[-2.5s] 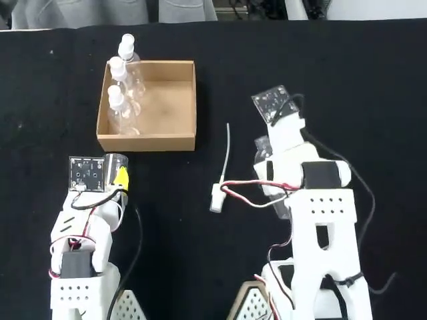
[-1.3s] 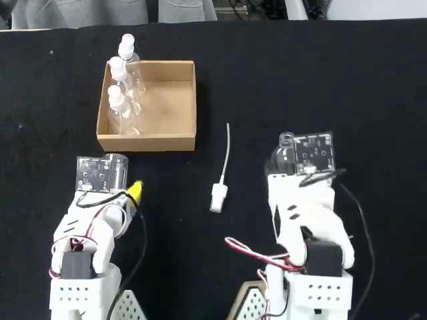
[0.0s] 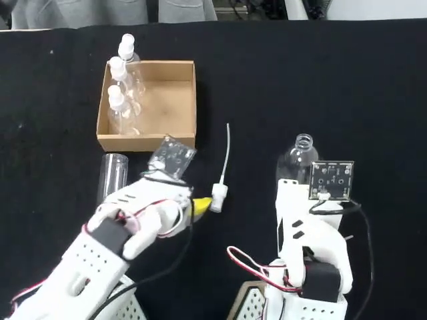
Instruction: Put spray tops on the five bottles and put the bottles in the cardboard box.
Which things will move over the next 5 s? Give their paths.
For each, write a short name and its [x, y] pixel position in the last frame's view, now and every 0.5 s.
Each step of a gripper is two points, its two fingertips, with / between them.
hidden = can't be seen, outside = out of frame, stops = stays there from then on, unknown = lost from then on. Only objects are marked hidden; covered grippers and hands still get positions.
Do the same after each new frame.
white spray top with tube: [222, 180] [222, 180] [222, 180] [218, 180] [213, 179] [208, 181] [202, 187] [196, 190] [192, 191] stops
left gripper: [209, 196]/[213, 200] [216, 192]/[223, 197] [216, 188]/[230, 195] [212, 185]/[228, 194] [207, 182]/[222, 192] [202, 183]/[214, 191] [197, 185]/[207, 191] [193, 188]/[202, 192] [189, 191]/[200, 194] [187, 194]/[197, 194] [187, 196]/[195, 193]

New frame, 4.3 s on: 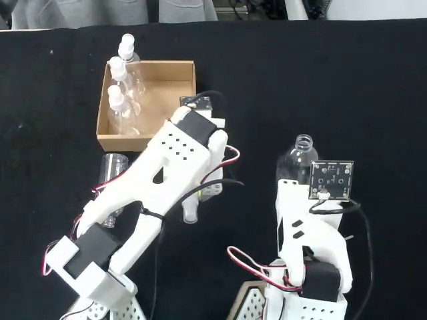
white spray top with tube: [191, 191] [191, 192] [191, 193] [191, 195] [175, 187] [160, 179] [151, 174] stops
clear plastic bottle: [111, 189] [111, 189] [111, 189] [111, 189] [97, 193] [83, 197] [67, 202] [49, 208] [37, 213] stops
left gripper: [187, 193]/[198, 194] [187, 195]/[196, 193] [187, 197]/[194, 193] [186, 199]/[192, 192] [169, 192]/[174, 184] [153, 184]/[156, 175] [142, 180]/[146, 169] [140, 180]/[148, 161] [129, 179]/[156, 133] [111, 173]/[154, 121] [118, 171]/[156, 145]

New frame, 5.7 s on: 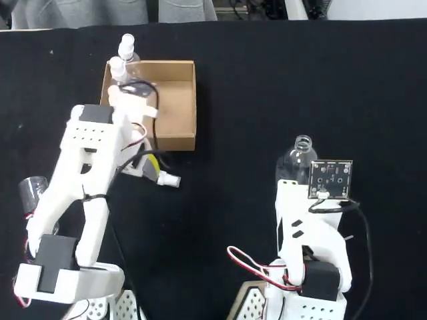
white spray top with tube: [150, 175] [150, 175] [150, 175] [150, 175] [151, 178] [151, 179] [151, 173] [149, 169] [149, 167] [154, 157] [164, 140]
left gripper: [127, 167]/[158, 179] [146, 163]/[161, 193] [159, 166]/[167, 197] [165, 171]/[171, 200] [164, 175]/[169, 196] [165, 176]/[167, 192] [164, 171]/[166, 186] [161, 165]/[166, 179] [158, 160]/[166, 173] [163, 147]/[173, 158] [172, 128]/[185, 137]

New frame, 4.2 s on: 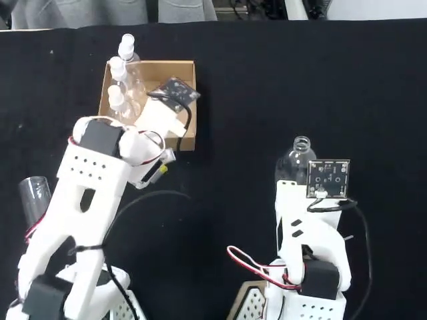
clear plastic bottle: [295, 168] [295, 168] [295, 168] [293, 168] [290, 168] [278, 170] [256, 175] [243, 179] [231, 183] [219, 186] [211, 188]
white spray top with tube: [149, 167] [158, 150] [168, 133] [167, 129] [164, 128] [155, 127] [144, 127] [141, 125] [138, 119] [135, 115] [140, 117]
left gripper: [157, 159]/[166, 171] [167, 139]/[178, 149] [176, 120]/[190, 128] [174, 115]/[189, 121] [169, 114]/[185, 117] [157, 114]/[174, 113] [140, 115]/[158, 110] [133, 117]/[151, 108] [130, 116]/[146, 105] [127, 116]/[143, 102] [132, 118]/[148, 104]
right gripper: [278, 161]/[309, 161] [278, 161]/[309, 161] [278, 161]/[309, 161] [276, 161]/[307, 161] [274, 162]/[304, 161] [261, 166]/[291, 163] [240, 175]/[268, 166] [227, 181]/[254, 169] [215, 185]/[241, 170] [203, 189]/[228, 172] [194, 191]/[219, 172]

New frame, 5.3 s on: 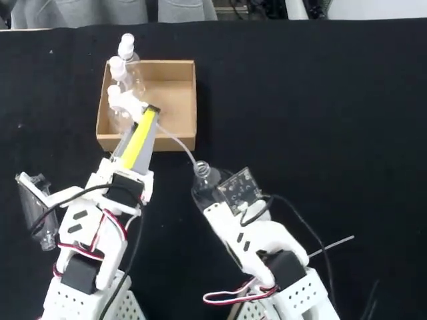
clear plastic bottle: [209, 187] [206, 187] [211, 184] [216, 181] [216, 181] [216, 181] [217, 181] [217, 181] [215, 180] [212, 180] [209, 179]
white spray top with tube: [147, 120] [163, 128] [179, 138] [195, 148] [201, 152] [207, 156] [209, 159] [209, 160] [207, 160] [203, 160] [200, 159]
left gripper: [138, 121]/[155, 107] [154, 128]/[170, 117] [170, 135]/[186, 128] [187, 143]/[202, 140] [188, 147]/[208, 145] [189, 151]/[214, 149] [179, 145]/[205, 141] [158, 135]/[182, 128] [151, 133]/[176, 126] [149, 134]/[175, 127] [147, 135]/[174, 128]
right gripper: [192, 190]/[218, 171] [189, 190]/[215, 169] [194, 185]/[221, 166] [200, 179]/[226, 162] [200, 179]/[226, 162] [200, 179]/[226, 162] [201, 180]/[227, 163] [201, 180]/[227, 163] [198, 180]/[224, 162] [194, 180]/[221, 161] [191, 179]/[217, 160]

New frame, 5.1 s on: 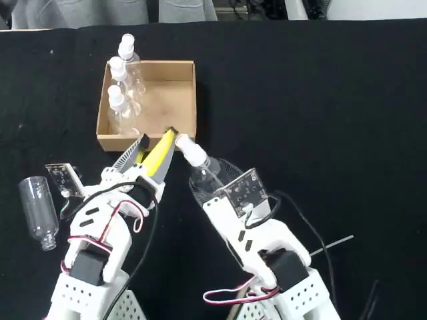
clear plastic bottle: [209, 179] [209, 180] [209, 183] [210, 185] [210, 188] [218, 184] [222, 182] [222, 182] [222, 181] [222, 178] [224, 166]
white spray top with tube: [199, 159] [205, 163] [207, 168] [208, 172] [209, 177] [217, 172] [220, 168] [220, 168] [220, 167] [220, 165] [222, 155]
left gripper: [146, 135]/[173, 129] [161, 141]/[191, 139] [165, 144]/[195, 143] [166, 145]/[197, 145] [168, 146]/[198, 148] [168, 144]/[198, 146] [148, 138]/[177, 137] [114, 136]/[143, 127] [95, 143]/[124, 131] [88, 155]/[116, 142] [87, 157]/[114, 145]
right gripper: [190, 179]/[217, 160] [191, 180]/[217, 162] [191, 182]/[218, 164] [192, 184]/[218, 166] [192, 186]/[219, 168] [201, 182]/[227, 165] [205, 179]/[232, 163] [205, 179]/[232, 163] [204, 178]/[232, 162] [204, 175]/[232, 159] [204, 162]/[235, 145]

